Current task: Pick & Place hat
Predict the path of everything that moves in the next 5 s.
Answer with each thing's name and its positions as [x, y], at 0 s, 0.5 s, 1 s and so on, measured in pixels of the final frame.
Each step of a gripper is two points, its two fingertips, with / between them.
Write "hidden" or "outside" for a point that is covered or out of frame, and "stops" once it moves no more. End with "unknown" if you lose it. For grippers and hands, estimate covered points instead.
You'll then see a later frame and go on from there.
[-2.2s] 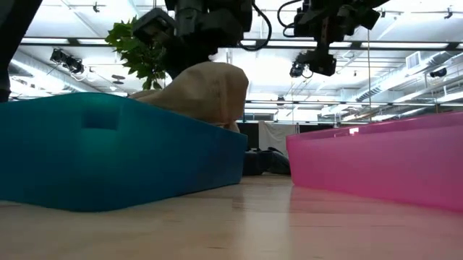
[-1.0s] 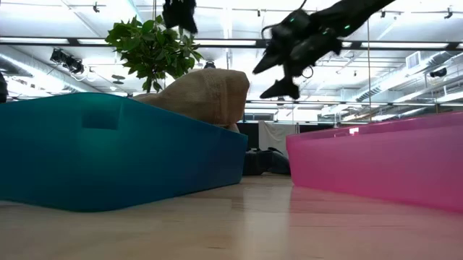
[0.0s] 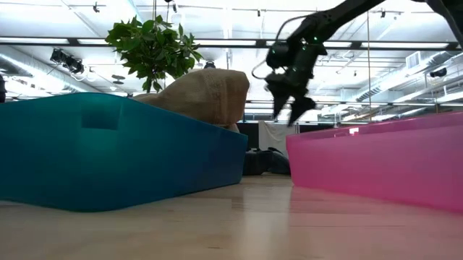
blue baseball cap: [287, 162] [295, 159] [303, 155] [314, 146] [335, 114] [356, 82] [325, 32] [310, 8] [313, 6] stops
robot's left gripper: outside outside [220, 1]/outside [221, 1]/outside [222, 3]/outside [222, 4]/outside [222, 6]/outside outside outside outside outside
robot's right gripper: [276, 118]/[290, 126] [325, 140]/[346, 145] [330, 164]/[346, 170] [328, 129]/[328, 130] [362, 62]/[362, 62] [402, 53]/[402, 53] [359, 13]/[359, 13] outside outside outside outside

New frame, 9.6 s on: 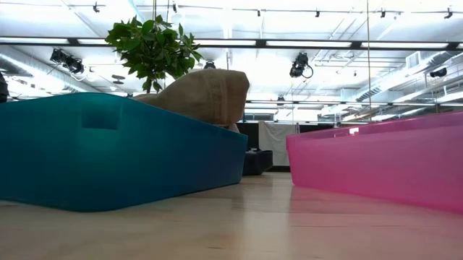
blue baseball cap: hidden hidden [351, 11] [373, 42] [381, 87] [383, 93] [379, 106] [371, 119] [368, 125] [367, 131] [366, 138]
robot's right gripper: outside outside outside outside [371, 7]/[371, 7] [379, 34]/[379, 34] [385, 25]/[385, 25] [376, 70]/[376, 70] [376, 79]/[376, 79] [376, 94]/[376, 94] [388, 109]/[388, 109]

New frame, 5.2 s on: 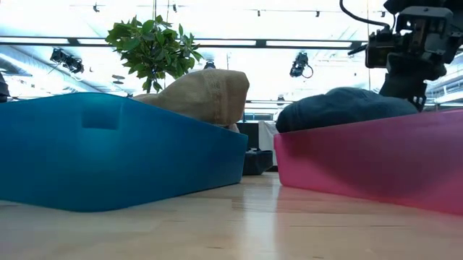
blue baseball cap: [365, 141] [369, 136] [356, 152] [354, 153] [352, 154] stops
black baseball cap: [247, 162] [247, 162] [247, 162] [247, 162] [247, 162] [247, 162] [247, 162] [247, 162] [247, 162] [251, 144] hidden
robot's right gripper: [381, 101]/[381, 101] [396, 83]/[395, 96] [365, 40]/[368, 78] [314, 48]/[322, 71] [278, 81]/[284, 95] [272, 127]/[274, 130] [261, 124]/[262, 121] [272, 154]/[269, 151] [268, 160]/[267, 157] [279, 128]/[278, 128] [285, 39]/[285, 39]

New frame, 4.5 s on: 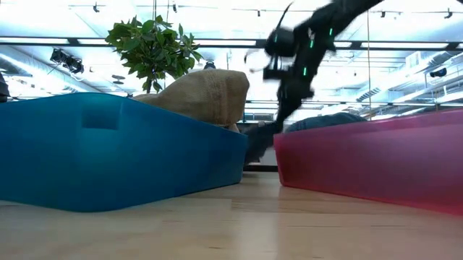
black baseball cap: [251, 144] hidden hidden hidden hidden hidden hidden hidden [268, 13] hidden hidden
robot's right gripper: [279, 128]/[278, 128] [285, 39]/[285, 39] outside outside outside outside outside outside outside outside outside

